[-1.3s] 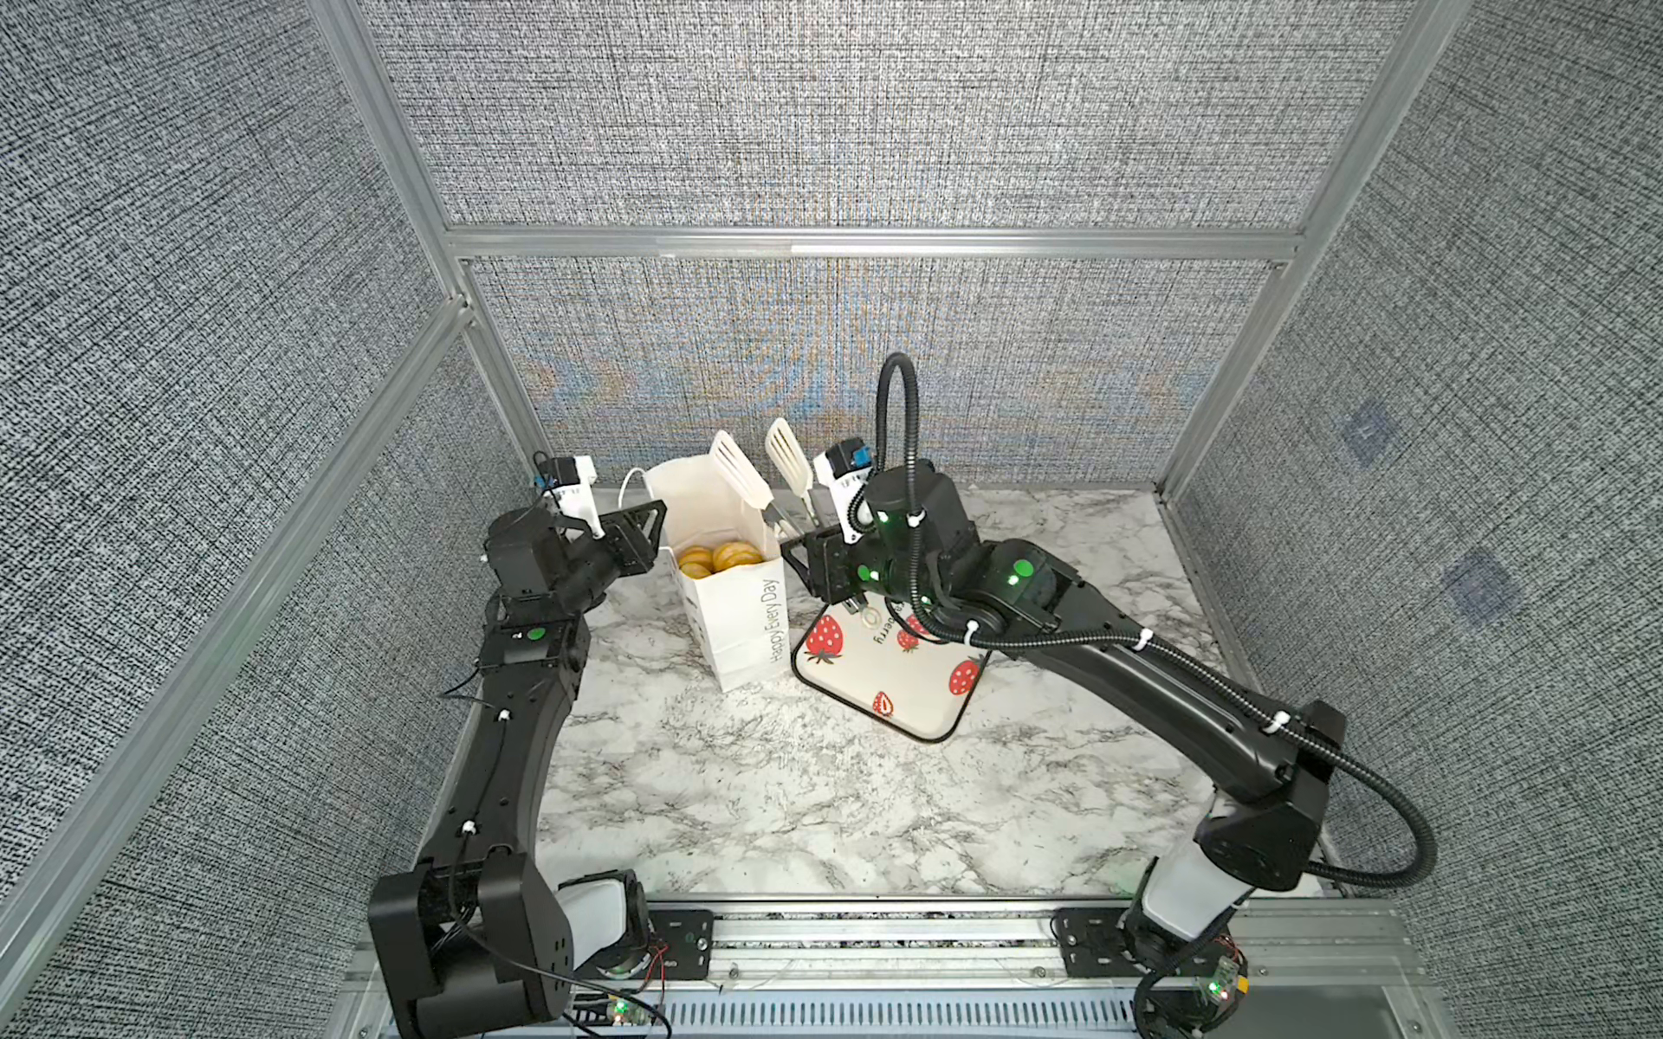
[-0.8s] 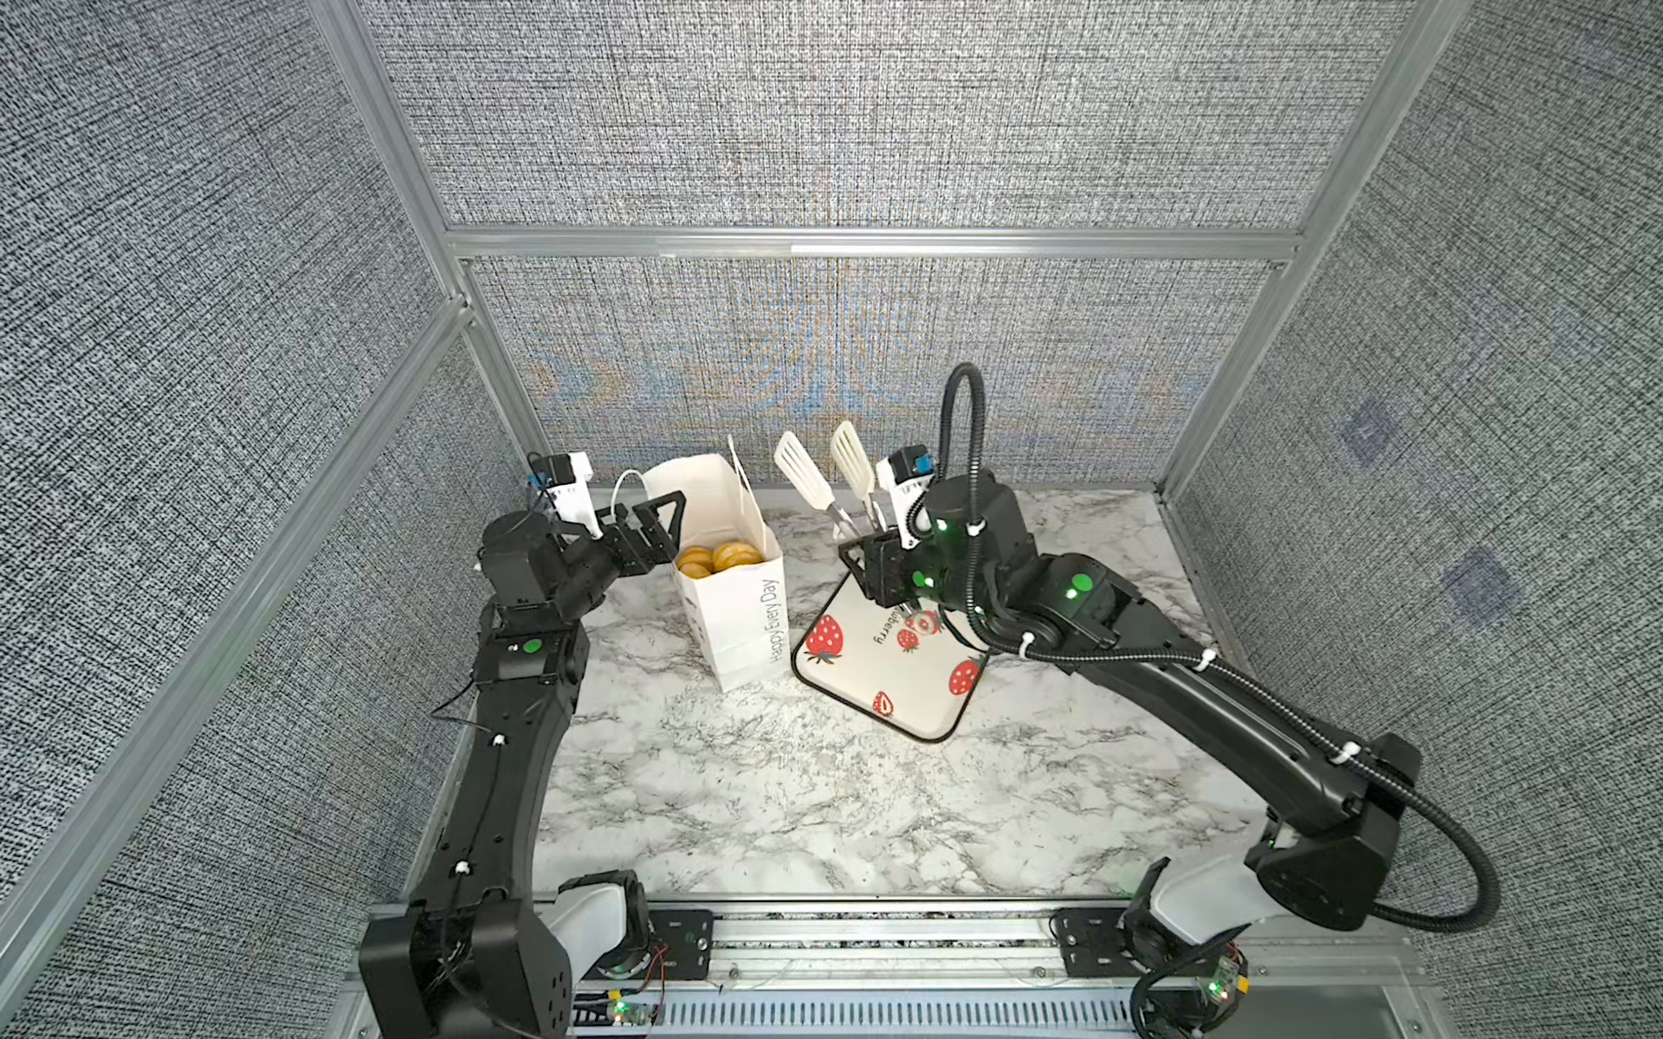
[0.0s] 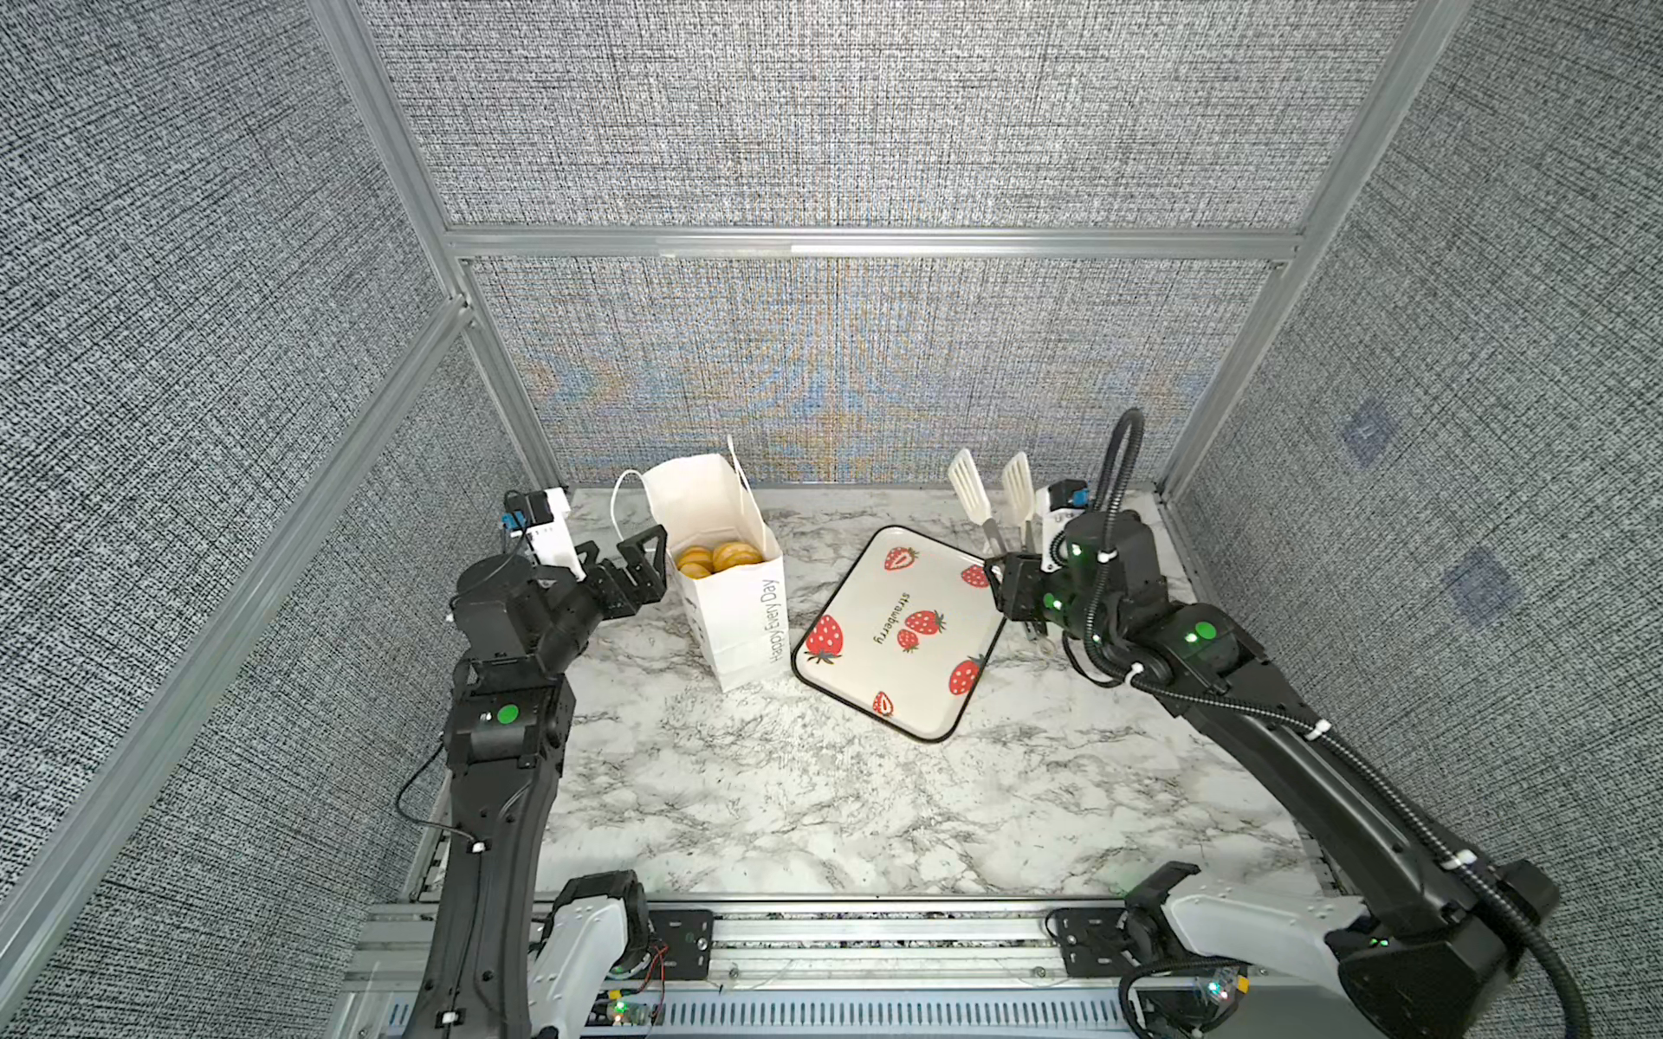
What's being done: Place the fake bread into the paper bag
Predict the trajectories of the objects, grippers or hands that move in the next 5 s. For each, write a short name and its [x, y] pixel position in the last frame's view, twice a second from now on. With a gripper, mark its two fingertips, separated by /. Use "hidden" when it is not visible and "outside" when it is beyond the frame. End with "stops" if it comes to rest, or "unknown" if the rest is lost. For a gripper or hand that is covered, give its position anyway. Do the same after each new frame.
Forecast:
white-tipped metal tongs: [1006, 527] [1070, 554] [1097, 585] [1096, 610] [1088, 603] [1079, 587] [1070, 576] stops
left gripper: [624, 543]/[663, 530] [613, 595]/[651, 583] [599, 624]/[647, 613] [590, 642]/[645, 629] [582, 629]/[641, 617] [579, 622]/[639, 612] [580, 618]/[638, 608] [582, 616]/[643, 608] [585, 616]/[647, 608] [592, 619]/[653, 611] [605, 621]/[667, 617]
right gripper: [990, 566]/[1029, 561] [1049, 587]/[1088, 583] [1078, 612]/[1114, 612] [1074, 634]/[1110, 635] [1065, 629]/[1100, 634] [1055, 612]/[1089, 620] [1046, 595]/[1080, 606] [1040, 587]/[1081, 598] [1030, 587]/[1096, 602] [1033, 585]/[1102, 597] [1038, 604]/[1103, 611]

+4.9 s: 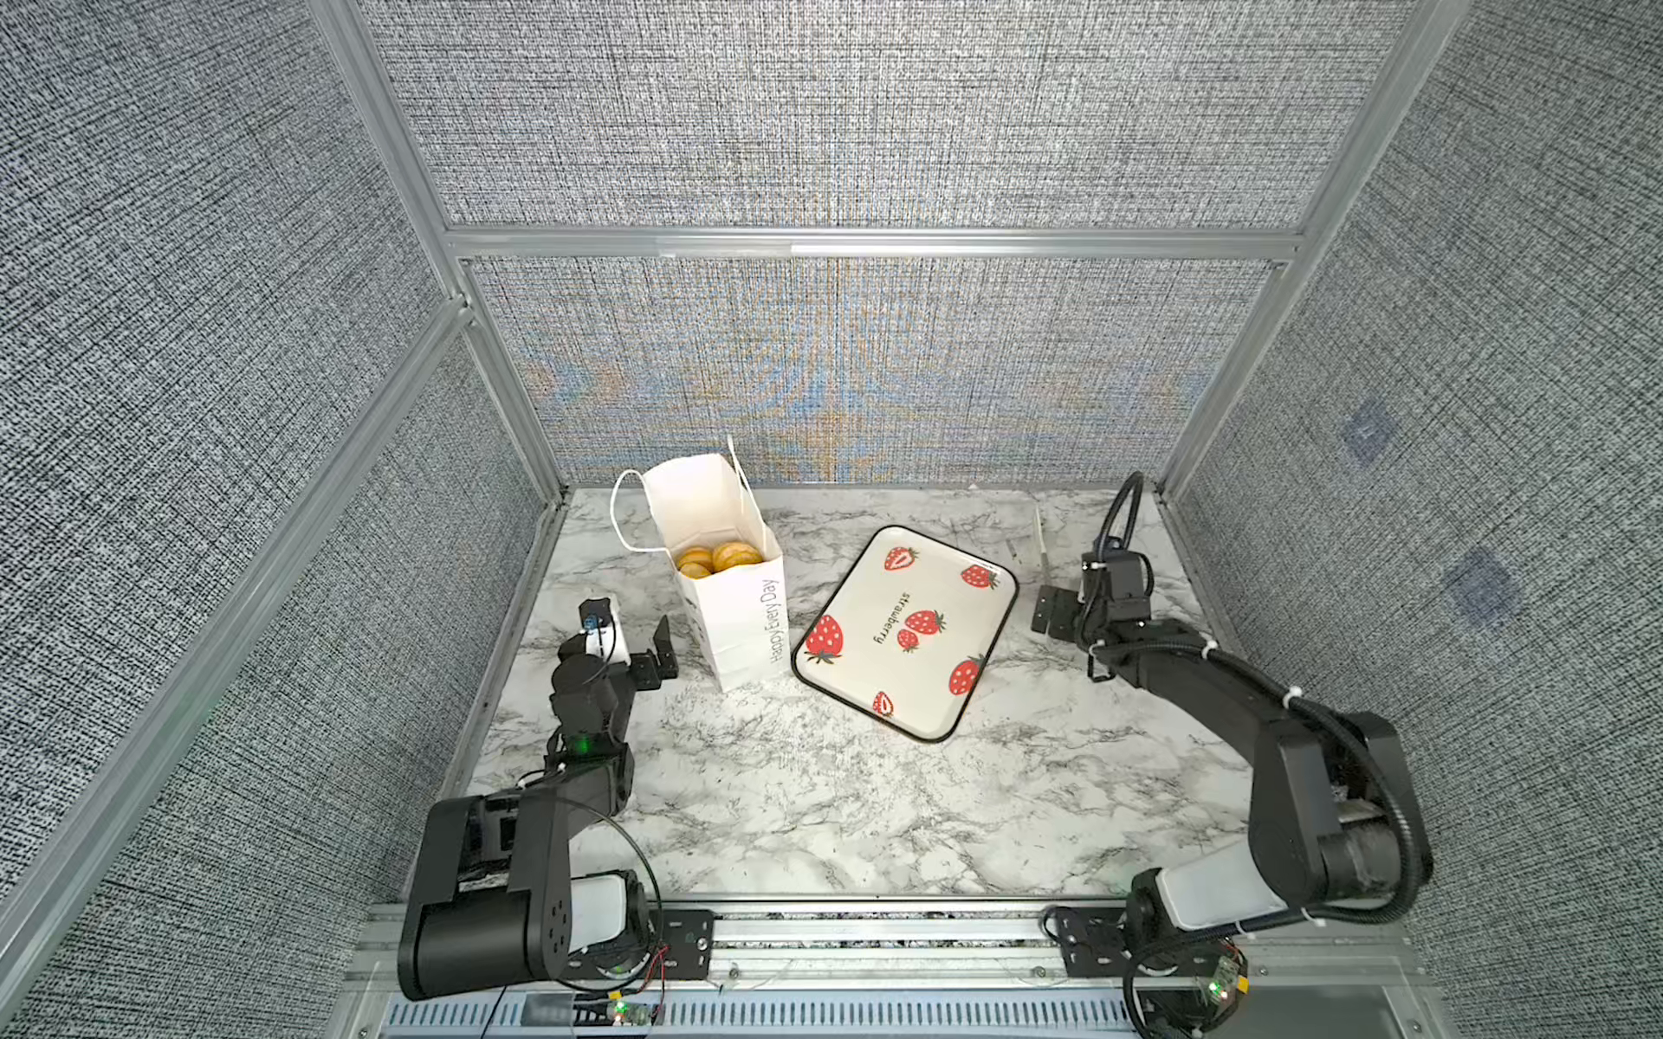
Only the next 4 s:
right gripper: [1037, 600]/[1102, 608] [1042, 621]/[1107, 626] [1050, 639]/[1115, 642] [1058, 639]/[1123, 642] stops

